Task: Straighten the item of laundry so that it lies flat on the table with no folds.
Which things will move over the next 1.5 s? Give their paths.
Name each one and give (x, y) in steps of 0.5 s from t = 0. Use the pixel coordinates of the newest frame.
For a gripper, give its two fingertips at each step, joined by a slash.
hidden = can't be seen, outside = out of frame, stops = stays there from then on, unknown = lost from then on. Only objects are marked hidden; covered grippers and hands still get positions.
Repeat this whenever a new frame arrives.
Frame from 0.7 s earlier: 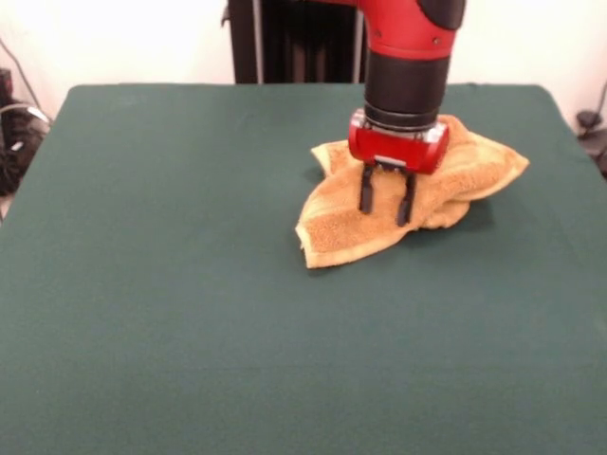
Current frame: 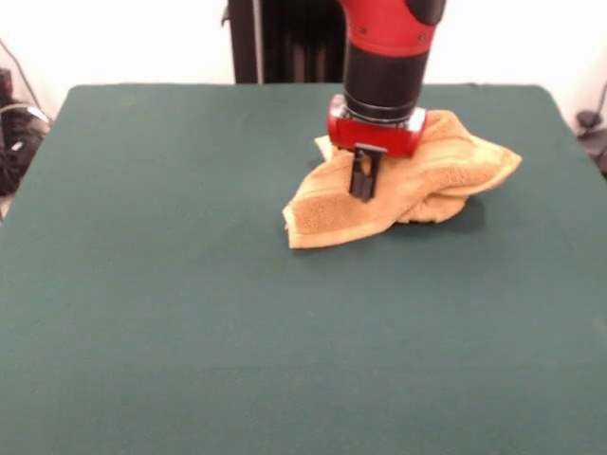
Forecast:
gripper: (371, 193)/(371, 193) (356, 206)/(356, 206) (357, 221)/(357, 221) (357, 221)/(357, 221)

